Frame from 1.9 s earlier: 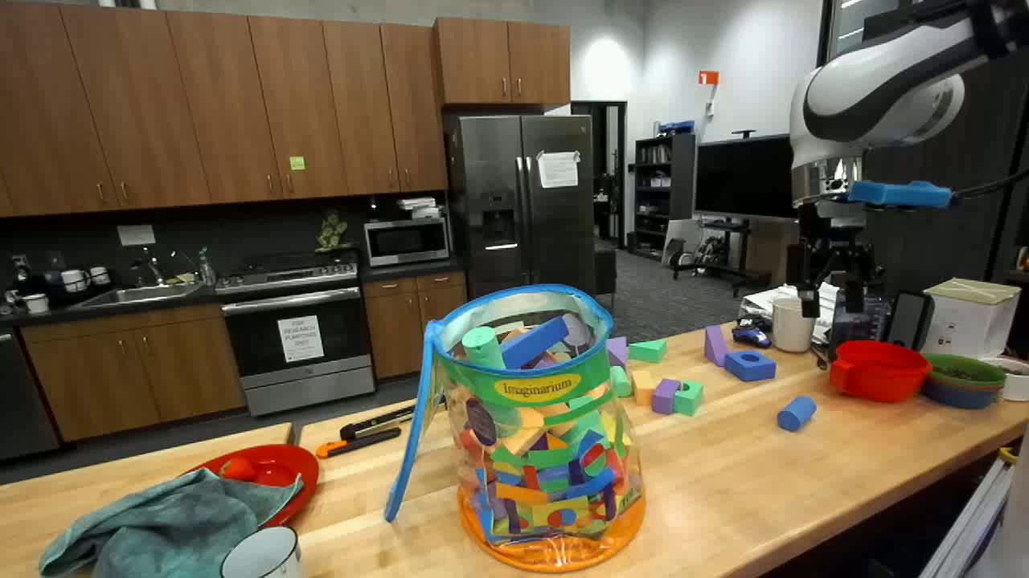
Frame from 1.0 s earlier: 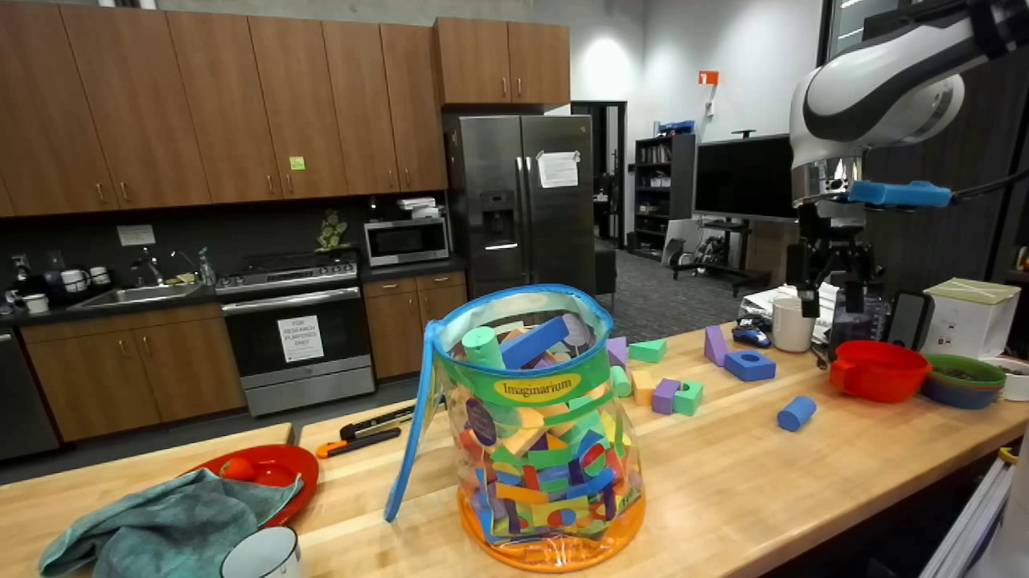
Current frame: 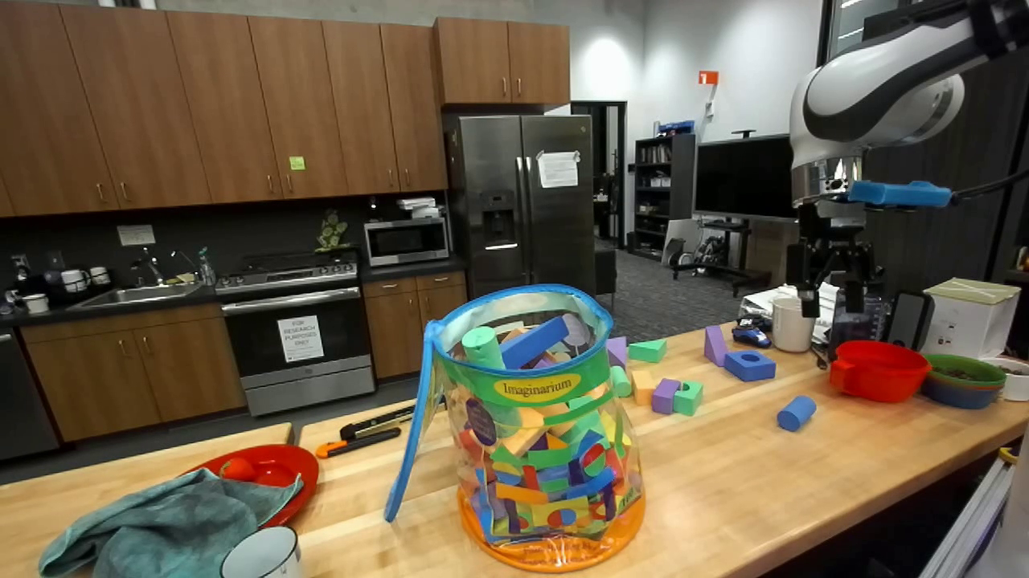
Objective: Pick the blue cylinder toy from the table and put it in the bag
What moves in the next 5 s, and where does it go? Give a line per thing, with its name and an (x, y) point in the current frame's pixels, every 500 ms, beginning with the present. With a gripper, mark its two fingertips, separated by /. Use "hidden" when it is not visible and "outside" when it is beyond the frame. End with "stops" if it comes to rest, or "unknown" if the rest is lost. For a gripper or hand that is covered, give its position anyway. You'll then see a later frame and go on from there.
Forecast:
gripper: (852, 315)/(812, 319) (852, 315)/(812, 319) (852, 315)/(812, 319) (836, 311)/(795, 312) (814, 311)/(773, 313) (821, 320)/(780, 329) (824, 333)/(783, 345) (809, 352)/(769, 365) (806, 355)/(766, 366) (797, 379)/(749, 376) (797, 381)/(748, 377)

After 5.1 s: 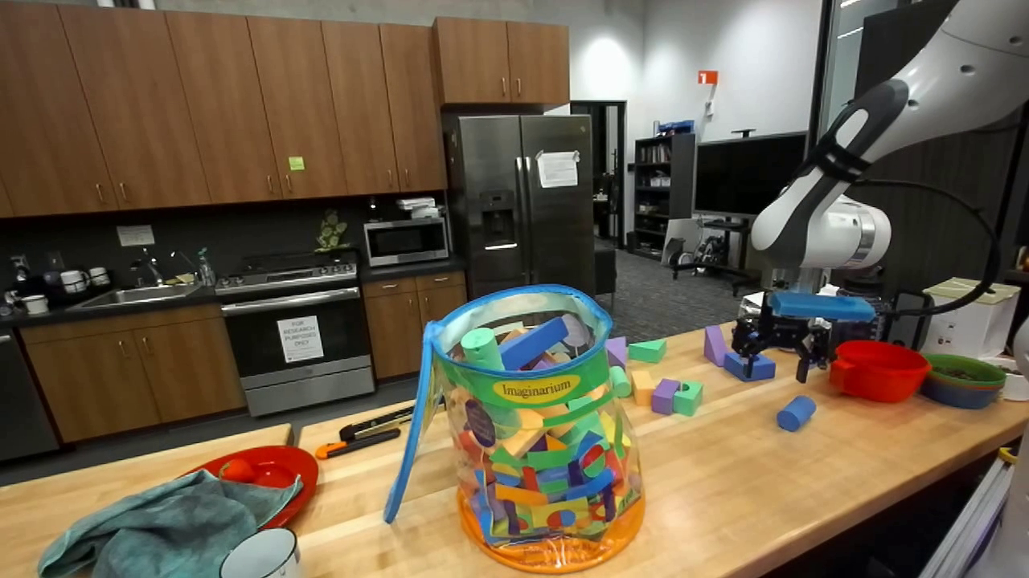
gripper: (797, 381)/(748, 377) (798, 389)/(747, 378) (802, 388)/(751, 375) (808, 394)/(757, 381) (813, 404)/(762, 392) (816, 419)/(763, 412) (812, 415)/(761, 409) (812, 416)/(761, 411) (807, 424)/(760, 420) (797, 420)/(767, 418) (793, 419)/(772, 419)

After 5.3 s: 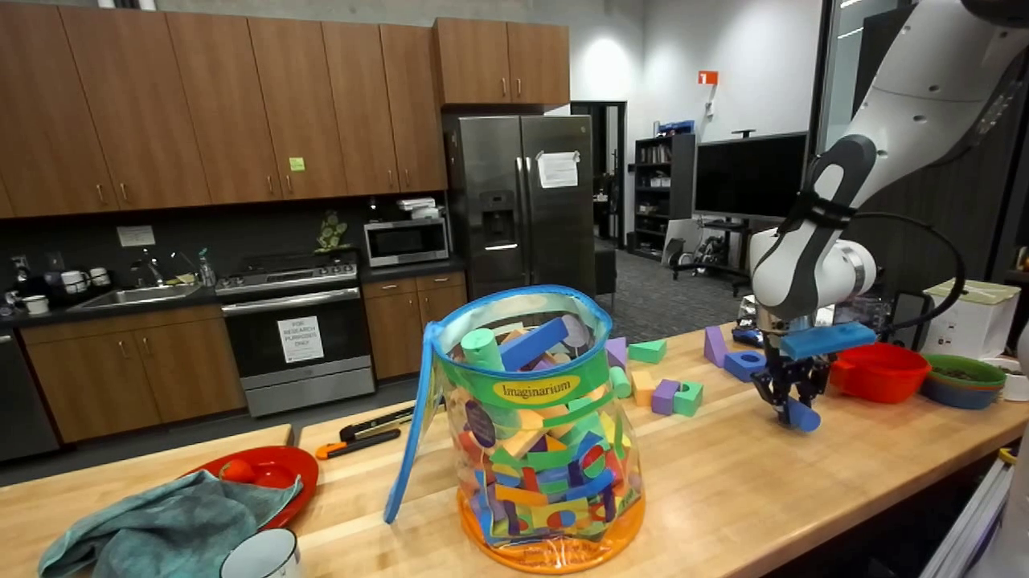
blue cylinder toy: (797, 414) (760, 378) (736, 339) (727, 318) (708, 304) (681, 291) (632, 264) (596, 255) (572, 270) (551, 265) (531, 251)
gripper: (804, 418)/(785, 422) (762, 384)/(745, 387) (735, 347)/(719, 350) (728, 326)/(714, 329) (710, 315)/(696, 319) (683, 306)/(668, 309) (628, 282)/(613, 278) (586, 267)/(573, 258) (564, 292)/(551, 284) (544, 275)/(530, 266) (524, 241)/(509, 230)

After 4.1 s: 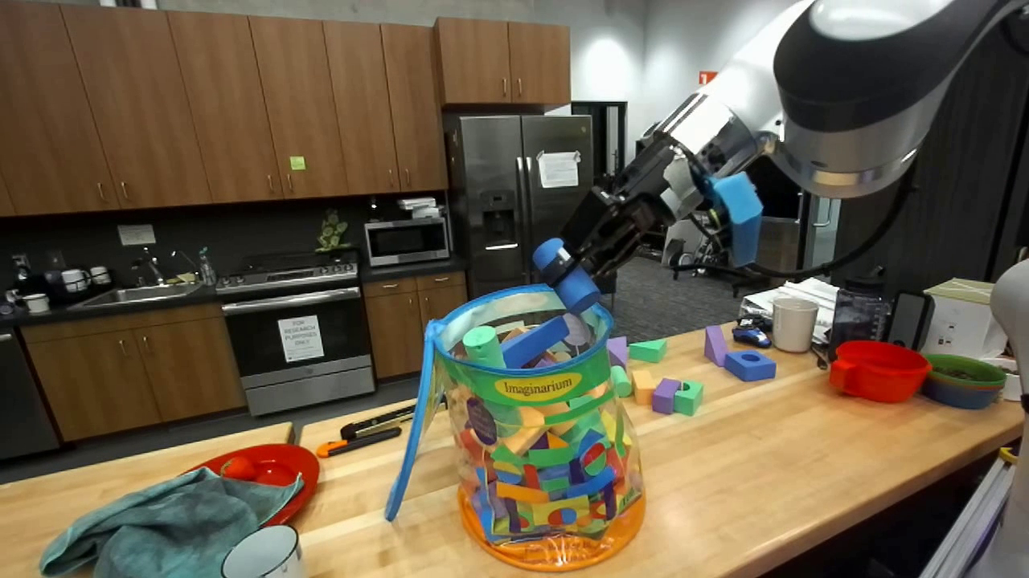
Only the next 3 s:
blue cylinder toy: (566, 275) (546, 261) (526, 248) (502, 298) (475, 391) (468, 416) (468, 416)
gripper: (558, 292)/(545, 284) (539, 263)/(524, 254) (521, 239)/(505, 228) (525, 239)/(496, 220) (579, 232)/(544, 215) (672, 234)/(635, 226) (749, 282)/(707, 286)

